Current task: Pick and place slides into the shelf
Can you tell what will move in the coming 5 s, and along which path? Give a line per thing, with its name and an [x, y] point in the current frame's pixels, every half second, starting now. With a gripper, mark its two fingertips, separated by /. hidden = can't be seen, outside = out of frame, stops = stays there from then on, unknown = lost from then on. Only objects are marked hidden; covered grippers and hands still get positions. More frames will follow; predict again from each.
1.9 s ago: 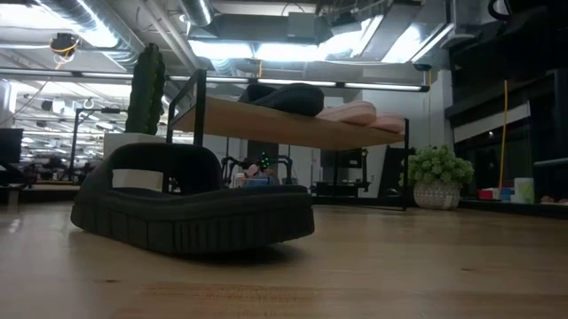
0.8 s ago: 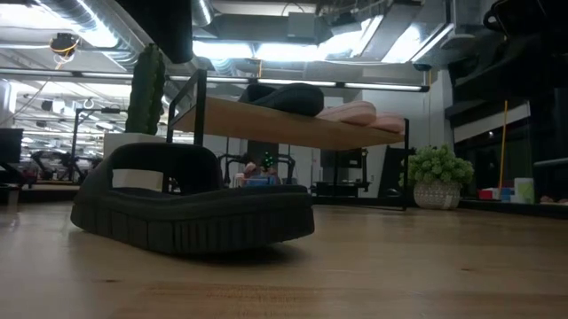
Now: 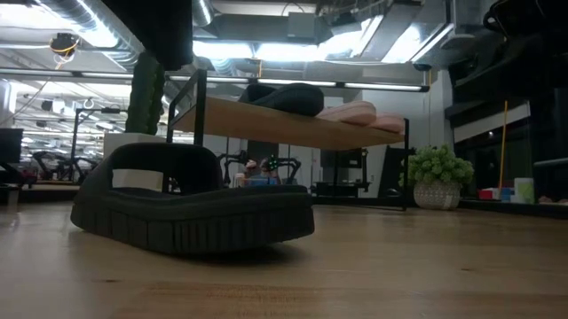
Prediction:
black slide sandal: [185, 204] [185, 204] [185, 204] [185, 204] [185, 204] [179, 203] [177, 194] [175, 193] [191, 161] [236, 78] [276, 30]
robot's left gripper: [178, 71]/[185, 68] [179, 97]/[198, 92] [173, 119]/[192, 120] [160, 135]/[178, 141] [156, 154]/[173, 162] [152, 152]/[169, 161] [153, 153]/[160, 157] [156, 154]/[157, 154] [142, 130]/[142, 130] [189, 20]/[189, 20] outside

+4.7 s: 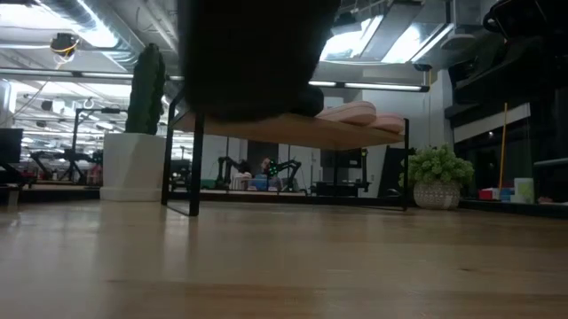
black slide sandal: [254, 44] [290, 20] [318, 0] [308, 0] [295, 3] [269, 17] [256, 12] [257, 13] [255, 20] [238, 34] [227, 48]
robot's left gripper: outside outside outside [294, 1]/[294, 1] outside outside outside outside [244, 6]/[244, 6] [223, 10]/[223, 10] [212, 40]/[212, 40]
robot's right gripper: [461, 98]/[458, 98] [461, 98]/[458, 99] [462, 103]/[459, 103] [465, 111]/[461, 111] [467, 117]/[463, 117] [467, 116]/[463, 116] [464, 107]/[460, 108] [463, 107]/[460, 108] [464, 108]/[461, 109] [465, 111]/[461, 111] [461, 100]/[457, 100]

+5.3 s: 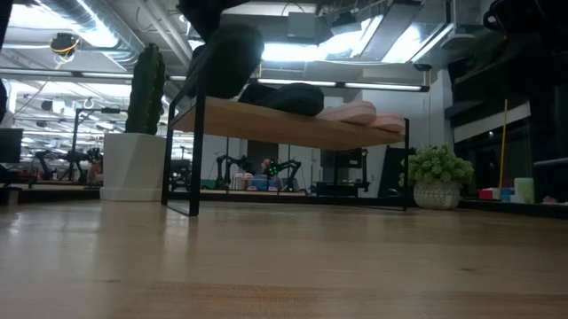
black slide sandal: [225, 61] [228, 63] [232, 63] [235, 58] [230, 57] [226, 57] [212, 65] [197, 75] stops
wooden shelf with black frame: [282, 135] [283, 135] [287, 135] [286, 135] [286, 135] [286, 135] [279, 134] [270, 134] stops
black slide sandal: [281, 99] [282, 99] [286, 100] [285, 100] [285, 100] [285, 100] [274, 100] [260, 99] stops
robot's left gripper: [212, 45]/[212, 45] [215, 54]/[215, 54] [218, 55]/[218, 55] [222, 49]/[222, 49] [221, 47]/[221, 47] [217, 40]/[217, 40] [214, 49]/[214, 49] [199, 72]/[199, 72] [205, 73]/[205, 73] [205, 73]/[207, 75] [207, 72]/[215, 76]

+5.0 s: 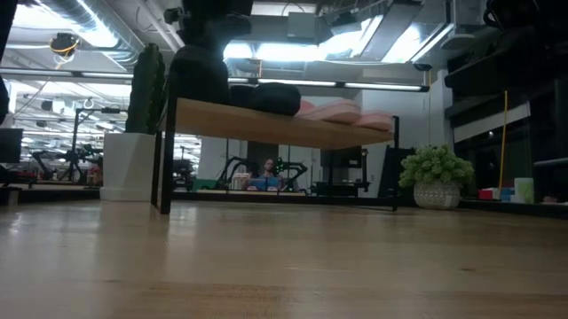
robot's left gripper: [207, 72]/[215, 76] [205, 66]/[214, 67] [224, 26]/[234, 23] outside outside outside [173, 18]/[173, 18] [171, 54]/[171, 54] [175, 60]/[175, 60] [173, 59]/[173, 59] [179, 35]/[179, 35]

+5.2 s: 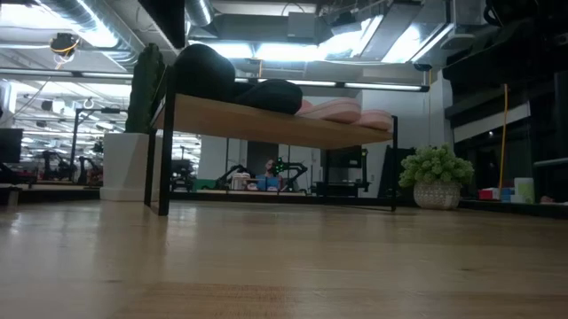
black slide sandal: [202, 74] [202, 74] [202, 74] [202, 74] [202, 74] [204, 76] [208, 79] [211, 83] stops
black slide sandal: [262, 97] [262, 97] [262, 97] [262, 97] [262, 97] [263, 97] [267, 98] [271, 100] stops
robot's left gripper: [179, 46]/[179, 46] [178, 51]/[178, 51] outside outside [137, 26]/[137, 26] [152, 63]/[152, 63] [173, 83]/[173, 83] [172, 83]/[172, 83] [171, 70]/[171, 70] [175, 84]/[175, 84] [176, 86]/[176, 86]
robot's right gripper: [449, 75]/[446, 76] [449, 75]/[446, 77] [449, 75]/[446, 76] [445, 55]/[442, 57] [443, 47]/[440, 49] stops

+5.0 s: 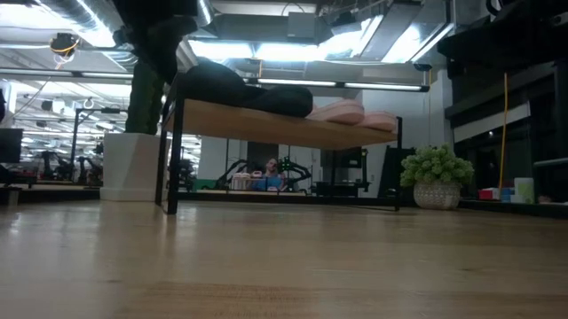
black slide sandal: [212, 84] [228, 85] stops
wooden shelf with black frame: [276, 135] [286, 136] stops
black slide sandal: [272, 101] [288, 104] stops
robot's left gripper: [176, 86]/[176, 86] [191, 83]/[191, 83] [187, 96]/[187, 96] [193, 63]/[193, 63] [188, 19]/[188, 19] outside [185, 8]/[185, 8] stops
robot's right gripper: [443, 48]/[440, 50] [443, 48]/[441, 50] [443, 48]/[440, 49] [444, 49]/[441, 50] [442, 36]/[439, 38] [407, 12]/[405, 13] outside [302, 29]/[301, 28] [299, 21]/[299, 20] stops

